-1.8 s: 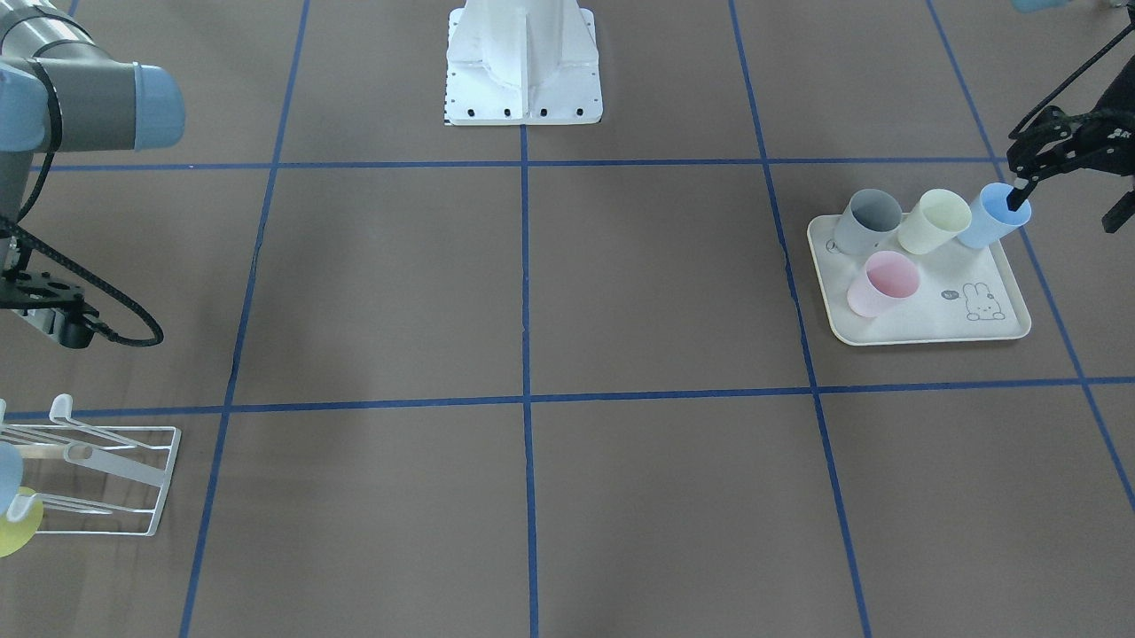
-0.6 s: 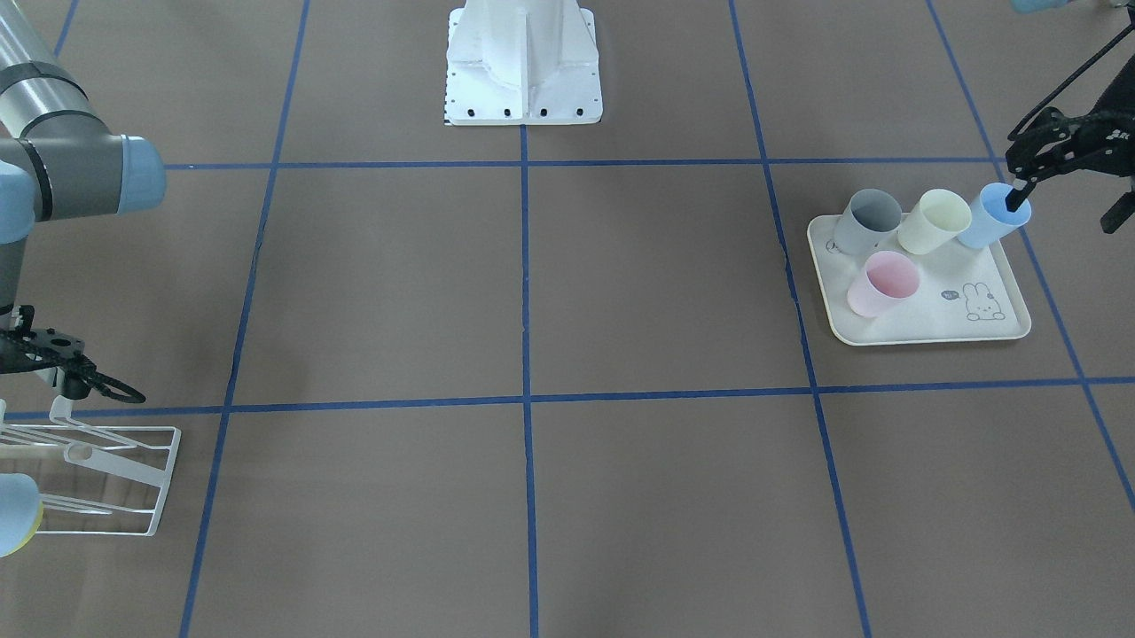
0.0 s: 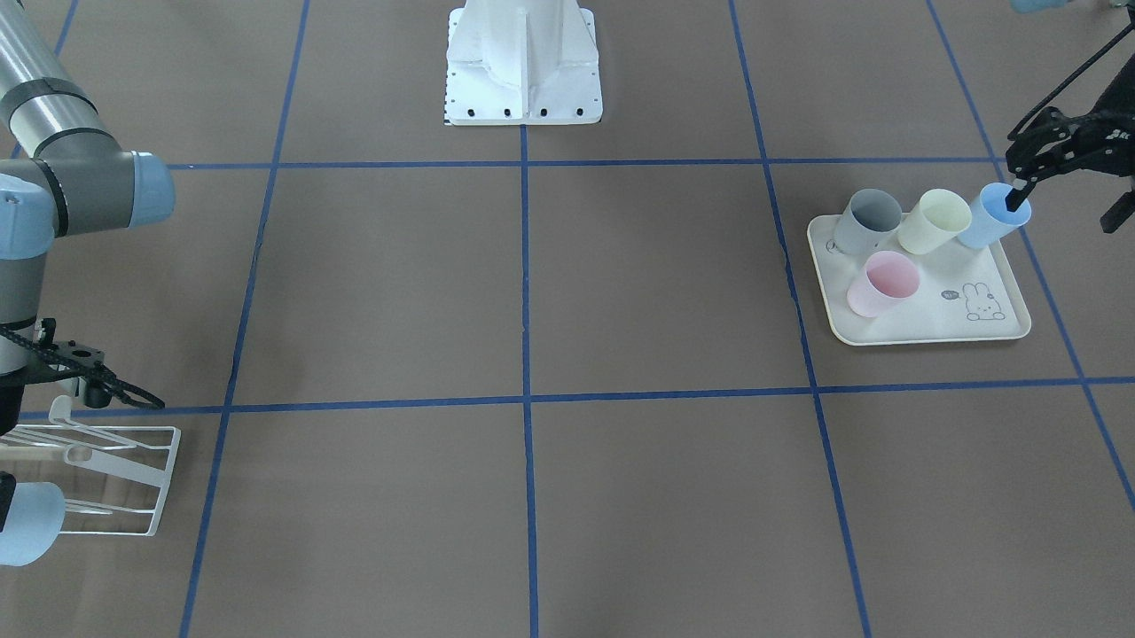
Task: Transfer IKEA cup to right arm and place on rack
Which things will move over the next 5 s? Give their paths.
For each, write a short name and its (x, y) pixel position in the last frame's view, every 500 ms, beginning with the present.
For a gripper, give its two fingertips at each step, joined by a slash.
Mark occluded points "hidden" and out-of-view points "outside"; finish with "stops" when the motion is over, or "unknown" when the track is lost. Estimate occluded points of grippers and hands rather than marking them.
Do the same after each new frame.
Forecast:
pale blue cup: (21, 523) (36, 520) (48, 517) stops
robot's left gripper: (1102, 227)/(1014, 207) (1101, 229)/(1013, 209) (1101, 230)/(1013, 210) (1102, 238)/(1014, 218) (1106, 254)/(1022, 234) (1097, 260)/(1019, 245) (1033, 283)/(964, 269) (1001, 285)/(937, 273) (969, 285)/(907, 276) (938, 285)/(895, 279) (929, 286)/(905, 283)
robot's right gripper: outside outside outside outside/(14, 553) (113, 457)/(83, 513) (272, 376)/(196, 428) (405, 296)/(337, 345) (453, 247)/(399, 302) (456, 239)/(405, 295) stops

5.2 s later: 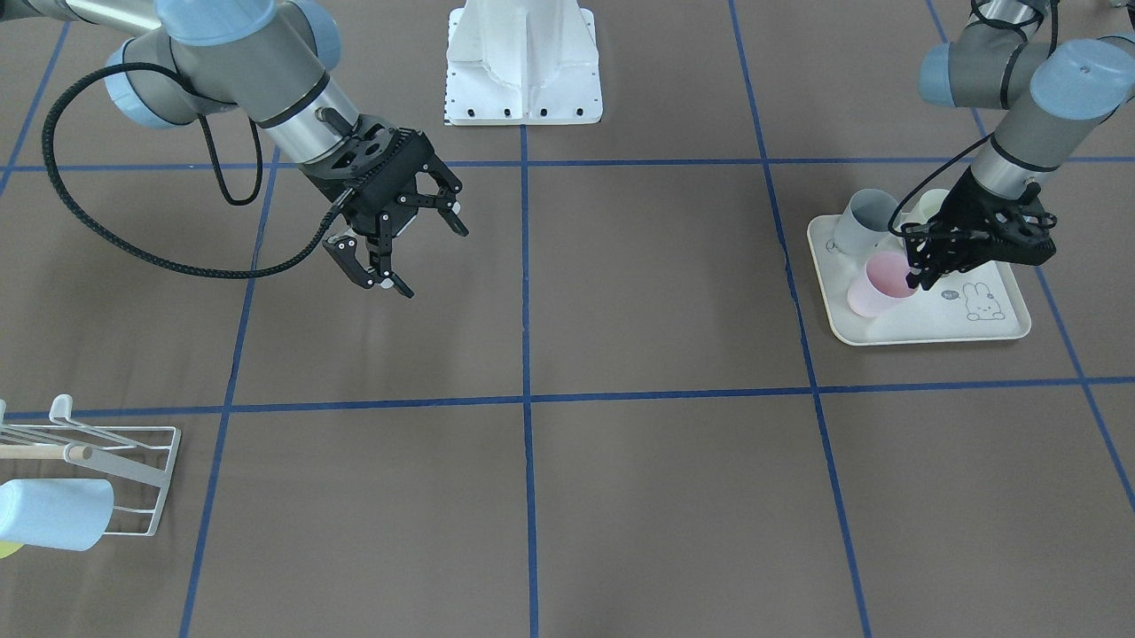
pink cup: (883, 284) (879, 277) (874, 270) (870, 263) (767, 220) (650, 171) (597, 155) (585, 159) (578, 158) (573, 156) (568, 156)
robot's left gripper: (922, 286)/(911, 284) (918, 283)/(917, 283) (941, 280)/(940, 280) (919, 262)/(918, 262) (787, 207)/(786, 206) (660, 164)/(659, 163) (634, 168)/(634, 167) (624, 169)/(623, 168) (618, 165)/(617, 164) (612, 162)/(612, 162) (608, 164)/(608, 164)
robot's right gripper: (460, 236)/(411, 292) (462, 235)/(414, 290) (482, 224)/(440, 280) (516, 217)/(488, 274) (534, 208)/(512, 260) (550, 190)/(524, 248) (557, 179)/(532, 238) (568, 157)/(545, 216) (573, 150)/(551, 210) stops

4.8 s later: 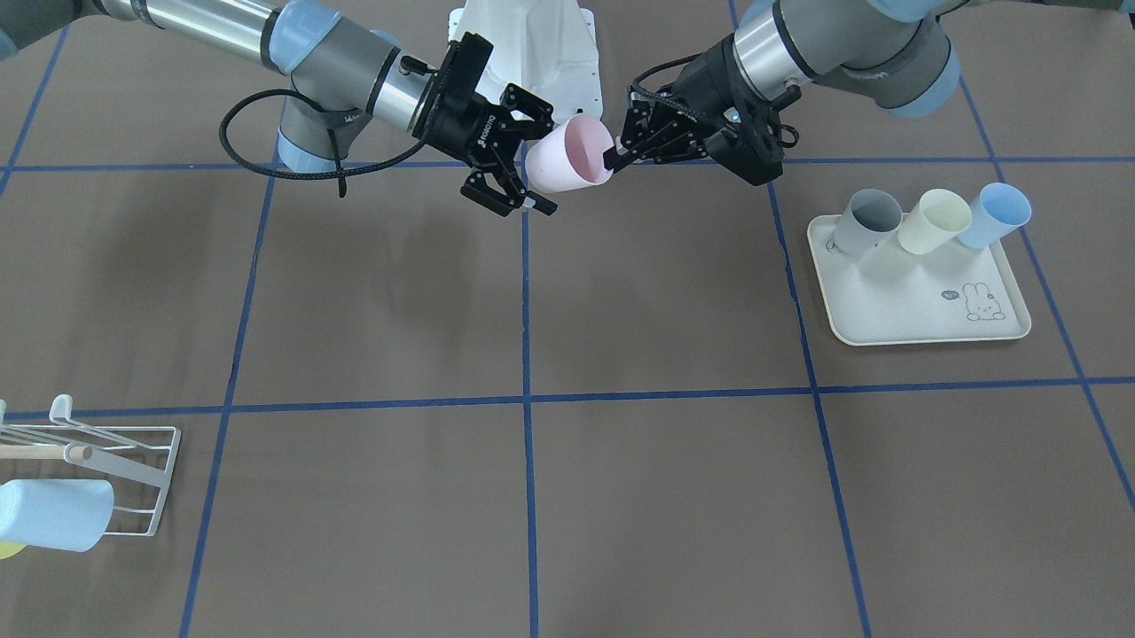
pink cup: (569, 154) (566, 159) (564, 164) (561, 170) (508, 242) (459, 308) hidden hidden hidden hidden hidden
robot's left gripper: (609, 164)/(608, 163) (608, 164)/(607, 164) (611, 165)/(604, 161) (658, 186)/(608, 159) (734, 237)/(675, 219) (879, 270)/(801, 258) (957, 256)/(875, 241) (947, 241)/(868, 222) stops
robot's right gripper: (575, 154)/(555, 208) (576, 161)/(560, 204) (576, 161)/(561, 203) (568, 171)/(552, 212) (524, 235)/(505, 273) (441, 320)/(416, 355) (283, 355)/(251, 391) (12, 409)/outside outside outside outside

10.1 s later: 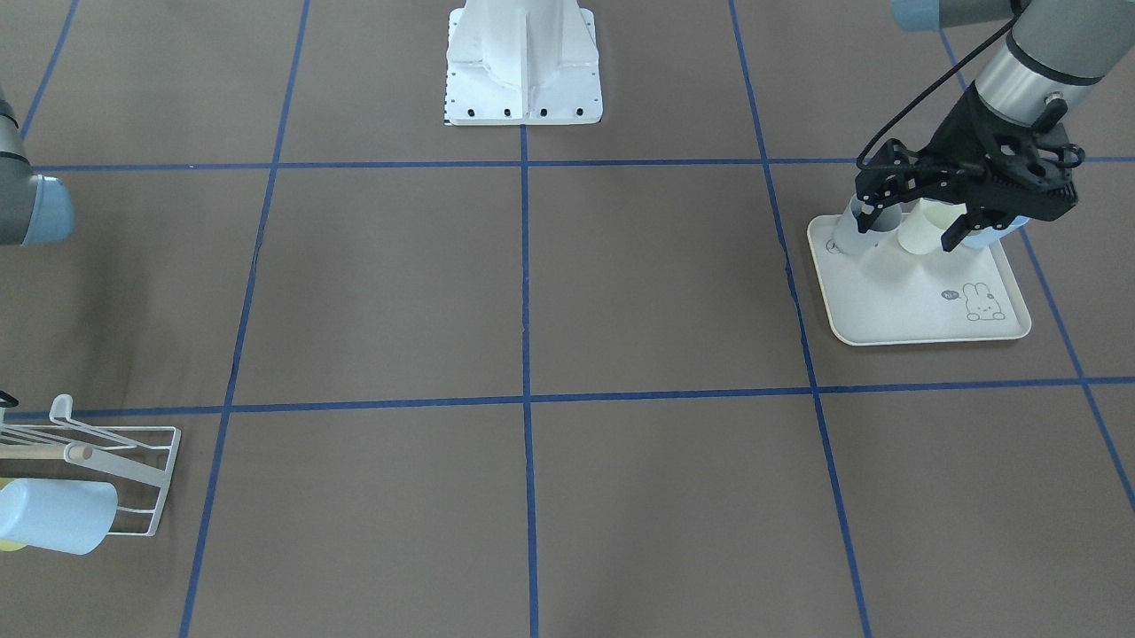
robot's left gripper: (941, 245)/(864, 227) (941, 245)/(864, 227) (941, 245)/(864, 228) (941, 247)/(864, 229) (946, 249)/(870, 231) (963, 252)/(887, 234) (1001, 240)/(929, 223) (1041, 212)/(973, 197) (1063, 214)/(1002, 200) (1068, 217)/(1011, 205) (1050, 219)/(1018, 212)
robot's right gripper: outside outside outside outside outside outside (112, 359)/(22, 414) (200, 309)/(121, 360) (246, 292)/(175, 338) stops

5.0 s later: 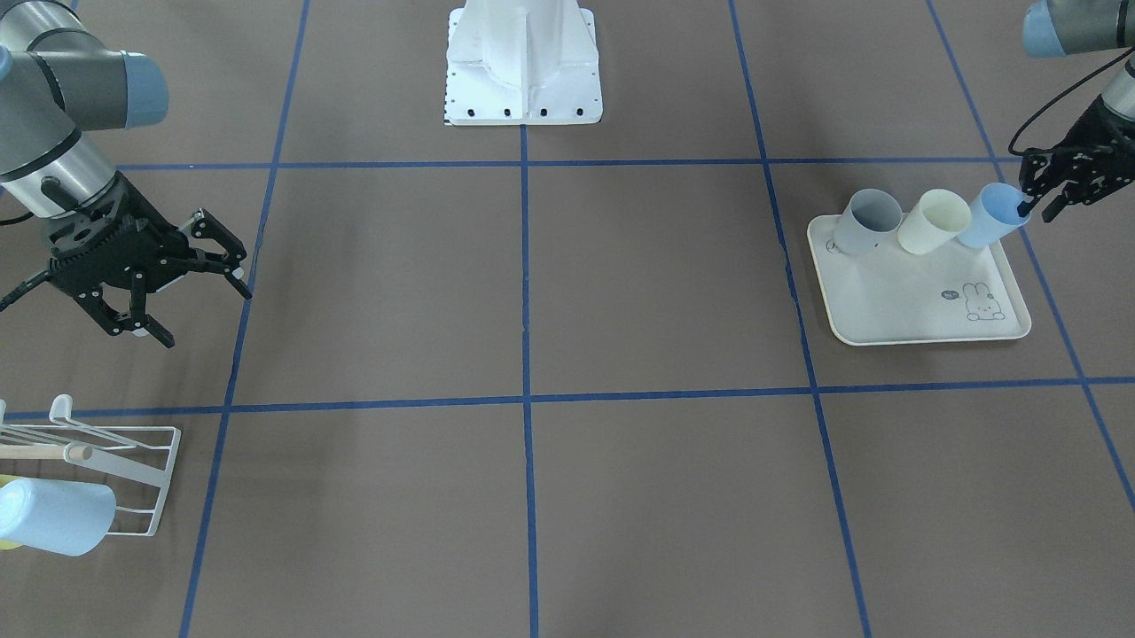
blue cup: (993, 214) (993, 214) (996, 213) (1018, 217) (1047, 222) (1002, 213) (872, 186) (742, 159) (648, 141) (623, 138) (603, 130)
robot's left gripper: (1053, 219)/(1016, 211) (1035, 217)/(1023, 214) (1023, 211)/(1022, 210) (1058, 211)/(1057, 211) (1109, 226)/(1108, 225) (1064, 211)/(1064, 211) (901, 187)/(900, 187) (762, 169)/(762, 168) (690, 152)/(689, 151) (666, 149)/(665, 148) (646, 146)/(646, 145)
robot's right gripper: (247, 297)/(177, 341) (248, 298)/(178, 341) (255, 297)/(186, 340) (307, 290)/(244, 337) (390, 274)/(333, 325) (443, 247)/(395, 303) (507, 223)/(465, 282) (533, 207)/(497, 265) (556, 171)/(528, 230) (570, 154)/(545, 213) (574, 140)/(550, 200)

